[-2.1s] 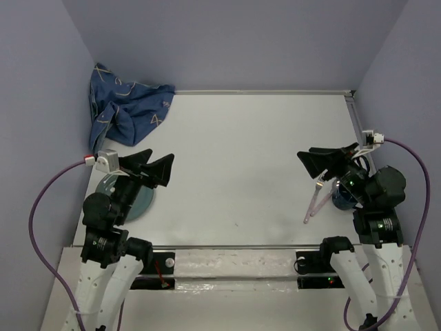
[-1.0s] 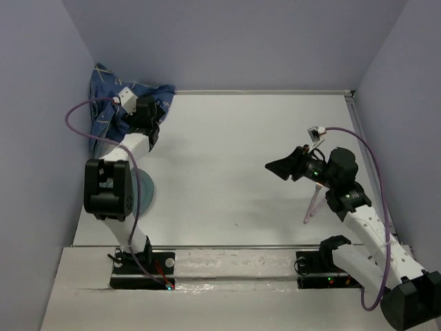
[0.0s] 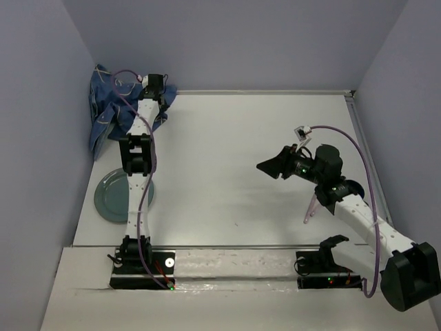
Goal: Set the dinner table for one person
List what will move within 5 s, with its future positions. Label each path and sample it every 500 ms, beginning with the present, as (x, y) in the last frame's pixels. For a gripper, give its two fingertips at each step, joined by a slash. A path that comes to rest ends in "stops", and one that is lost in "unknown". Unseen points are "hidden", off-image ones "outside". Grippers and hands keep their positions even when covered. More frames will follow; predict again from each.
blue fish-print cloth placemat: (125, 110) (205, 123) (234, 130) stops
robot's left gripper: (161, 111)/(161, 111) (243, 118)/(243, 118) (227, 100)/(247, 104) (173, 42)/(202, 36) (174, 36)/(209, 32) (153, 122)/(183, 116) (194, 161)/(209, 153) (203, 171)/(211, 163) (206, 164)/(211, 158) (206, 159)/(206, 159) (197, 158)/(197, 158)
robot's right gripper: (256, 165)/(262, 163) (275, 148)/(285, 150) (302, 148)/(308, 150) (292, 150)/(299, 153) (286, 145)/(296, 148) (288, 142)/(298, 145) (291, 140)/(301, 143) (290, 141)/(300, 144) (289, 142)/(298, 144) (293, 144)/(303, 149) (293, 146)/(301, 151)

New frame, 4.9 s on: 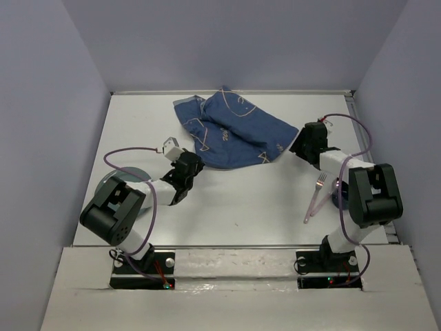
blue fish-print cloth placemat: (234, 131) (233, 132) (232, 130) (233, 132) (236, 140) (236, 153) (236, 97) (231, 114) (231, 142) (230, 147) (231, 152)
robot's left gripper: (198, 156)/(198, 156) (197, 159)/(197, 159) (195, 156)/(195, 156) (191, 154)/(191, 154) (145, 100)/(145, 100) (148, 99)/(148, 99) (148, 51)/(148, 51) (156, 118)/(156, 118) (164, 171)/(164, 171) (160, 177)/(160, 177) (160, 182)/(160, 182)
robot's right gripper: (294, 147)/(303, 152) (291, 136)/(296, 139) (295, 134)/(295, 134) (294, 137)/(294, 137) (344, 85)/(344, 85) (331, 90)/(331, 90) (323, 61)/(323, 61) (307, 124)/(307, 124) (295, 167)/(295, 167) (295, 177)/(295, 177) (295, 185)/(295, 185)

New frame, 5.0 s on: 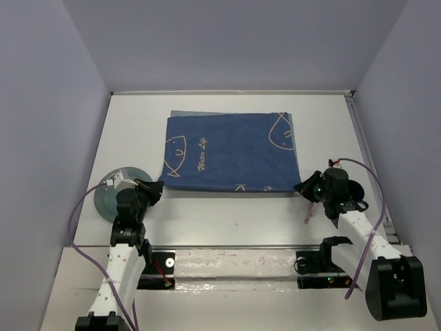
teal plate: (124, 194) (124, 194) (124, 194) (124, 194) (124, 194) (124, 194) (124, 194) (123, 195) (122, 195) (142, 186) (201, 161)
robot's left gripper: (160, 182)/(160, 182) (158, 186)/(166, 178) (144, 155)/(155, 148) (140, 145)/(158, 142) (134, 140)/(156, 138) (125, 136)/(148, 131) (125, 136)/(149, 132) (126, 136)/(149, 132) (126, 136)/(149, 132) (121, 131)/(146, 128) (128, 135)/(153, 133)
robot's right gripper: (295, 186)/(295, 186) (292, 187)/(298, 191) (294, 183)/(301, 187) (287, 189)/(287, 189) (216, 171)/(216, 171) (155, 183)/(159, 183) (152, 187)/(156, 187) (146, 189)/(149, 190) (144, 189)/(145, 190) (158, 167)/(158, 167) (231, 140)/(231, 140)

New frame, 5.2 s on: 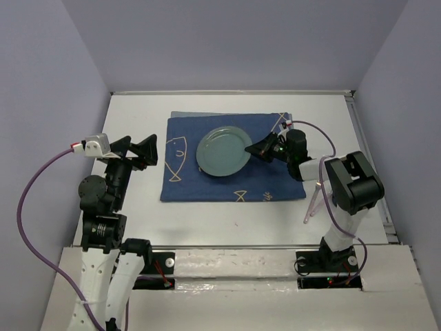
dark blue mug: (349, 195) (349, 195) (349, 195) (349, 195) (349, 195) (349, 195) (349, 195) (349, 196) (355, 193) (335, 171) (285, 129)
robot's left gripper: (130, 136)/(154, 134) (131, 136)/(155, 134) (131, 136)/(155, 134) (131, 136)/(155, 134) (131, 136)/(155, 134) (136, 137)/(160, 138) (143, 142)/(167, 148) (147, 147)/(170, 156) (148, 148)/(171, 157) (148, 148)/(171, 157) (150, 146)/(173, 153)
robot's right gripper: (244, 149)/(244, 149) (250, 150)/(250, 150) (249, 152)/(249, 152) (248, 155)/(248, 155) (251, 149)/(257, 155) (298, 136)/(306, 140) (338, 164)/(350, 173) (341, 185)/(347, 190) (347, 187)/(347, 187) (346, 145)/(346, 145) (274, 126)/(274, 126)

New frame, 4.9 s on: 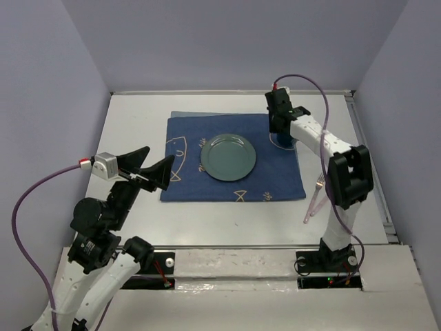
dark blue mug: (288, 133) (279, 123) stops
pink-handled spoon: (329, 195) (329, 195) (329, 195) (329, 195) (329, 195) (329, 195) (329, 195) (329, 195) (329, 195) (333, 185) (320, 164)
robot's left gripper: (149, 146)/(173, 154) (152, 145)/(176, 152) (152, 145)/(176, 151) (152, 145)/(176, 151) (152, 145)/(176, 151) (148, 146)/(172, 152) (143, 149)/(167, 158) (141, 151)/(164, 161) stops
robot's right gripper: (280, 127)/(280, 127) (267, 116)/(267, 116) (273, 117)/(273, 117) (271, 115)/(271, 115) (264, 117)/(278, 115) (290, 116)/(306, 120) (318, 185)/(323, 189) (326, 196)/(331, 199) (325, 197)/(329, 201) (333, 197)/(333, 197) (309, 146)/(309, 146)

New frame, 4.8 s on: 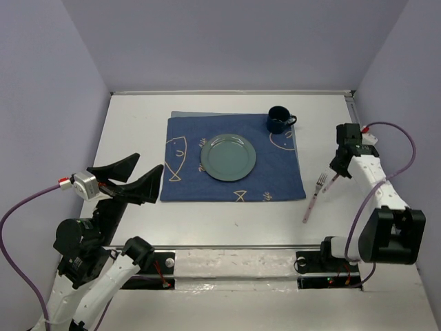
pink-handled spoon: (340, 172) (290, 153) (271, 154) stops
pink-handled fork: (314, 197) (314, 197) (314, 197) (314, 197) (314, 197) (314, 197) (314, 197) (314, 197) (319, 185) (256, 155) (195, 153)
robot's left gripper: (138, 153)/(161, 163) (142, 151)/(165, 161) (149, 146)/(173, 153) (149, 146)/(173, 152) (149, 146)/(173, 152) (148, 145)/(173, 152) (146, 146)/(170, 154) (144, 148)/(167, 156) (144, 149)/(167, 158) (140, 148)/(164, 155) (135, 146)/(160, 149)
robot's right gripper: (340, 172)/(340, 172) (285, 152)/(285, 152) (272, 158)/(272, 158) (269, 155)/(269, 155) (269, 155)/(269, 155) (267, 151)/(275, 151) (309, 181)/(315, 184) (310, 197)/(316, 201) (315, 198)/(316, 199) (257, 147)/(257, 147) (184, 157)/(185, 157)

